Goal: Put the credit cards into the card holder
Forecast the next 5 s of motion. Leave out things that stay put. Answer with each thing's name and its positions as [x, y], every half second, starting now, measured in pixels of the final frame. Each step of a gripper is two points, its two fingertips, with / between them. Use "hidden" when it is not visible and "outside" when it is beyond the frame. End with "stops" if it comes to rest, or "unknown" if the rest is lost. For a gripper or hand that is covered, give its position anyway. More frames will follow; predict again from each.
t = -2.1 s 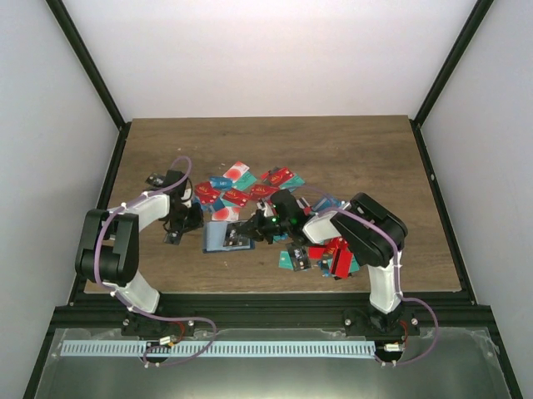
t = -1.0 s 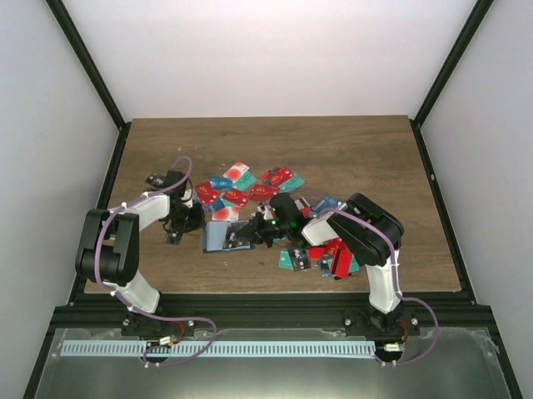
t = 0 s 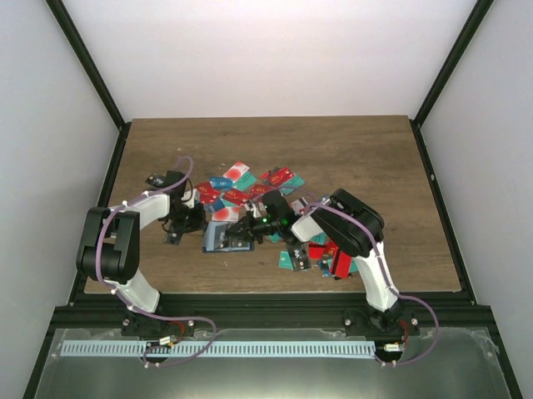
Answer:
blue card holder: [228, 236] [227, 235] [227, 234] [231, 236] [235, 237] [236, 238] [235, 238] [231, 238] [233, 238] [238, 239] [240, 239]
robot's left gripper: [204, 227]/[208, 225] [204, 226]/[207, 225] [204, 227]/[207, 225] [206, 228]/[209, 226] [207, 229]/[210, 228] [201, 225]/[205, 224] [214, 241]/[216, 240] [215, 243]/[217, 242] [206, 233]/[211, 231] [208, 228]/[213, 226] [210, 232]/[214, 230]
robot's right gripper: [227, 233]/[227, 234] [223, 231]/[223, 232] [221, 230]/[221, 230] [219, 227]/[226, 231] [222, 231]/[235, 237] [219, 230]/[238, 236] [219, 233]/[239, 240] [211, 231]/[231, 240] [212, 232]/[233, 240] [213, 232]/[241, 239] [221, 228]/[249, 231]

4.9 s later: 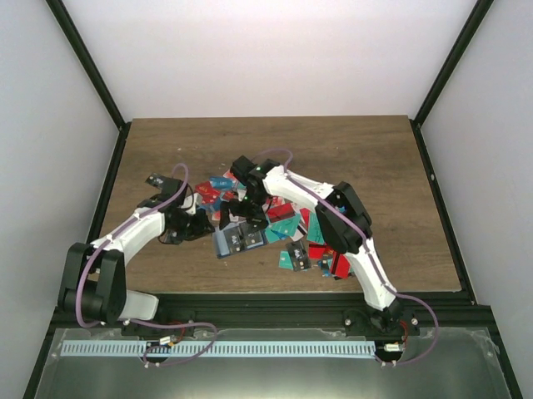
blue card holder: [240, 239] [240, 239] [239, 239] [235, 236] [226, 239] [221, 242] [221, 243] [223, 243] [225, 248] stops
black VIP card: [234, 240] [234, 240] [234, 240] [229, 238] [222, 239] [218, 243] [217, 245] [217, 246] [217, 250] stops
robot's left gripper: [210, 232]/[214, 230] [208, 226]/[211, 224] [210, 222]/[213, 221] [212, 222]/[215, 221] [214, 224]/[217, 223] [195, 223]/[201, 221] [190, 245]/[191, 245] [195, 249]/[196, 248] [198, 247]/[199, 247] [199, 248]/[199, 247] [198, 230]/[199, 230]
robot's right gripper: [221, 228]/[249, 232] [251, 243]/[263, 243] [251, 254]/[260, 254] [244, 248]/[252, 248] [236, 245]/[244, 246] [236, 250]/[244, 250] [234, 235]/[237, 234] [232, 240]/[232, 240] [225, 241]/[225, 240] [229, 243]/[230, 243] [243, 259]/[244, 258]

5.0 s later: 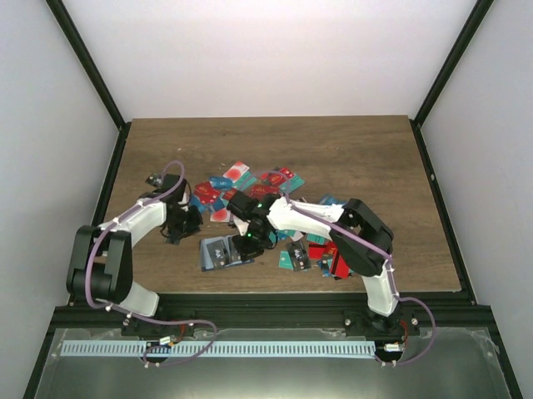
robot's left gripper: [198, 230]/[199, 229] [201, 232]/[202, 232] [203, 233]/[204, 232] [201, 234]/[203, 233] [192, 228]/[202, 224] [194, 250]/[204, 244] [189, 248]/[202, 242] [186, 249]/[200, 241] [186, 248]/[200, 240] [187, 248]/[200, 241] [192, 251]/[204, 244]
robot's right gripper: [242, 260]/[244, 260] [237, 267]/[238, 267] [224, 262]/[224, 262] [215, 267]/[216, 266] [227, 255]/[235, 253] [235, 249]/[245, 247] [229, 241]/[247, 236] [230, 244]/[245, 238] [242, 241]/[251, 238] [252, 243]/[259, 240] [258, 246]/[259, 246]

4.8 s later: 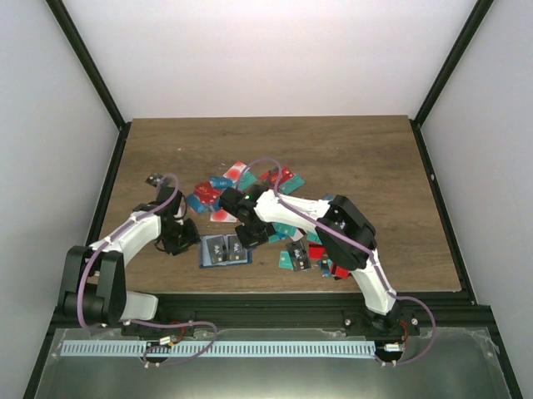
blue card holder: [226, 250] [228, 250] [229, 248] [223, 247] [220, 247] [219, 247] [221, 246] [227, 245] [232, 244] [235, 243] [236, 242]
robot's left gripper: [188, 248]/[200, 241] [200, 248]/[211, 240] [205, 245]/[216, 237] [215, 227]/[223, 219] [194, 240]/[209, 232] [184, 243]/[206, 232] [193, 244]/[213, 232] [203, 241]/[221, 228] [216, 232]/[231, 219] [230, 229]/[243, 217] [237, 231]/[245, 226]

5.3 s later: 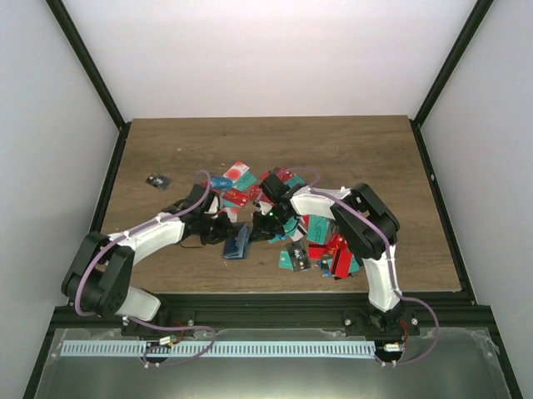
robot's right gripper: [252, 239]/[253, 239] [256, 240]/[259, 241] [259, 238]/[261, 239] [253, 237]/[256, 238] [245, 239]/[247, 240] [244, 239]/[246, 240] [242, 237]/[248, 239] [242, 235]/[248, 237] stops

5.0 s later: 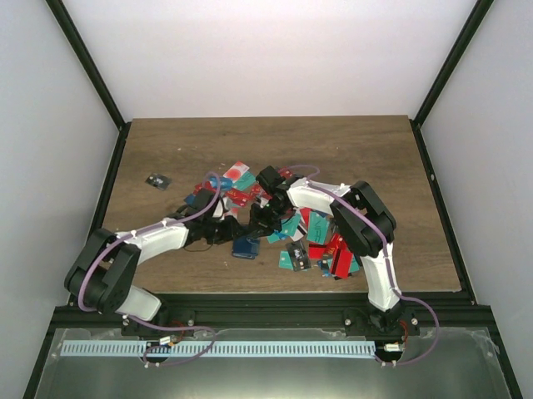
robot's left gripper: [240, 235]/[246, 233] [249, 241]/[255, 239] [247, 239]/[254, 237] [248, 239]/[253, 238] [250, 237]/[250, 237] [248, 235]/[249, 235] stops
robot's right gripper: [246, 234]/[252, 237] [243, 231]/[249, 234] [242, 231]/[248, 233] [242, 229]/[247, 232] [242, 228]/[248, 231] [236, 216]/[240, 218] [244, 229]/[248, 231] [242, 224]/[246, 225] stops

